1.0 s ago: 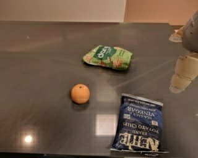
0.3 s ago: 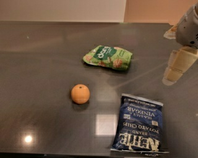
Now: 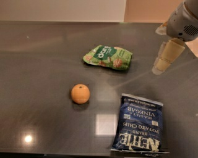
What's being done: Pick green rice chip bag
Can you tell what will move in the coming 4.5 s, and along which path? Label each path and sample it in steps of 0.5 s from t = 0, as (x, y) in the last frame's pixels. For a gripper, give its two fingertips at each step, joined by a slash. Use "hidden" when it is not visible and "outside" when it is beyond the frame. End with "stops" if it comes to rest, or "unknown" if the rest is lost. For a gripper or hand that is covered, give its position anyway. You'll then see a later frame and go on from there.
green rice chip bag: (108, 58) (108, 58) (108, 58) (108, 58) (108, 58) (108, 57) (107, 57) (109, 52) (114, 43) (119, 29)
robot gripper: (157, 73)/(157, 31) (143, 63)/(147, 30) (129, 59)/(136, 32) (123, 62)/(129, 38) (118, 65)/(123, 43) (114, 67)/(119, 48) (113, 66)/(117, 53) (116, 57)/(118, 51) (122, 48)/(124, 42) (128, 35)/(130, 30)

